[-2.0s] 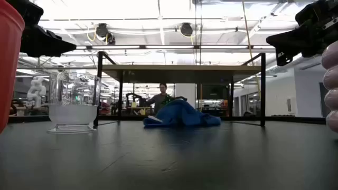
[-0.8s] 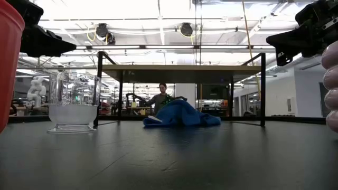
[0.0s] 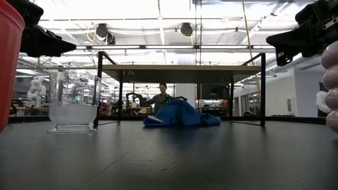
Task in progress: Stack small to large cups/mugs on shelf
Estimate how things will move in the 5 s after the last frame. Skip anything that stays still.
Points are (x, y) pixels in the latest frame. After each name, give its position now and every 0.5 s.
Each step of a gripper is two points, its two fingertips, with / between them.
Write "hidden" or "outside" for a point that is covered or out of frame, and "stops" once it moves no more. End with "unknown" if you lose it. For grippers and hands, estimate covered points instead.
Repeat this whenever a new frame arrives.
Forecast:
left gripper: (77, 47)/(74, 47) (77, 47)/(74, 47) (77, 47)/(74, 47) (77, 47)/(74, 47) (77, 47)/(74, 47) (77, 47)/(74, 47) (77, 47)/(74, 47) (77, 46)/(74, 46) (77, 42)/(75, 42) (77, 37)/(74, 37) (77, 31)/(75, 32)

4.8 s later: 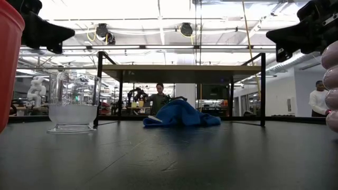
left gripper: (75, 33)/(73, 33) (79, 28)/(77, 29) (87, 26)/(84, 26) (94, 23)/(92, 23) (101, 20)/(99, 21) (97, 31)/(95, 32) (91, 40)/(92, 39) (86, 49)/(88, 47) (86, 61)/(88, 58) (85, 68)/(85, 65) (87, 71)/(85, 68)
right gripper: (266, 34)/(268, 36) (266, 35)/(268, 37) (266, 36)/(268, 37) (266, 36)/(268, 38) (266, 37)/(268, 39) (266, 38)/(268, 40) (266, 40)/(268, 42) (266, 42)/(268, 43) stops

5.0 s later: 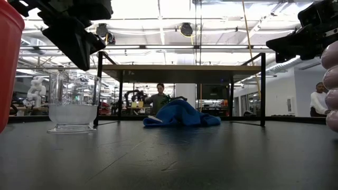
left gripper: (87, 71)/(85, 68) (91, 73)/(82, 69) (92, 74)/(81, 69) (92, 74)/(79, 69) (91, 84)/(77, 80) (90, 95)/(77, 94) (90, 95)/(78, 93) (98, 83)/(86, 80) (96, 82)/(84, 79) (92, 84)/(80, 81) (89, 86)/(77, 82)

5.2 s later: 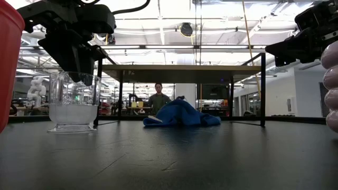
clear glass footed mug: (74, 102) (74, 102) (74, 102) (74, 102) (74, 102) (74, 102) (75, 100) (76, 95) (84, 70) (88, 52) (87, 50)
left gripper: (89, 86)/(77, 82) (91, 84)/(82, 82) (91, 84)/(83, 82) (91, 84)/(83, 82) (91, 85)/(83, 83) (91, 88)/(82, 86) (92, 86)/(85, 84) (93, 81)/(88, 78) (96, 59)/(92, 56) (93, 45)/(89, 43) (86, 46)/(82, 45)

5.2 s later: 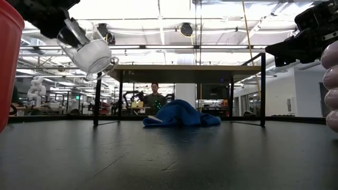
clear glass footed mug: (87, 49) (83, 57) (86, 61) (96, 48) (109, 28) (121, 19) (127, 24) (127, 36) (126, 44) (123, 45) (124, 47)
left gripper: (83, 46)/(79, 47) (78, 54)/(73, 56) (80, 56)/(74, 58) (91, 44)/(87, 45) (101, 25)/(98, 26) (116, 15)/(113, 16) (125, 19)/(122, 20) (128, 30)/(125, 29) (129, 37)/(126, 35) (129, 39)/(125, 36) (130, 41)/(126, 39)

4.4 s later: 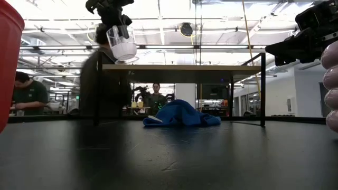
clear glass footed mug: (123, 45) (124, 46) (125, 48) (127, 49) (130, 49) (131, 49) (130, 47) (129, 46) (129, 45) (132, 45) (134, 46)
left gripper: (128, 38)/(125, 36) (130, 41)/(126, 39) (131, 43)/(128, 42) (133, 45)/(130, 43) (135, 45)/(132, 43) (136, 45)/(132, 43) (133, 45)/(129, 44) (130, 44)/(126, 44) (130, 43)/(127, 43) (133, 42)/(128, 42) (134, 43)/(129, 43)

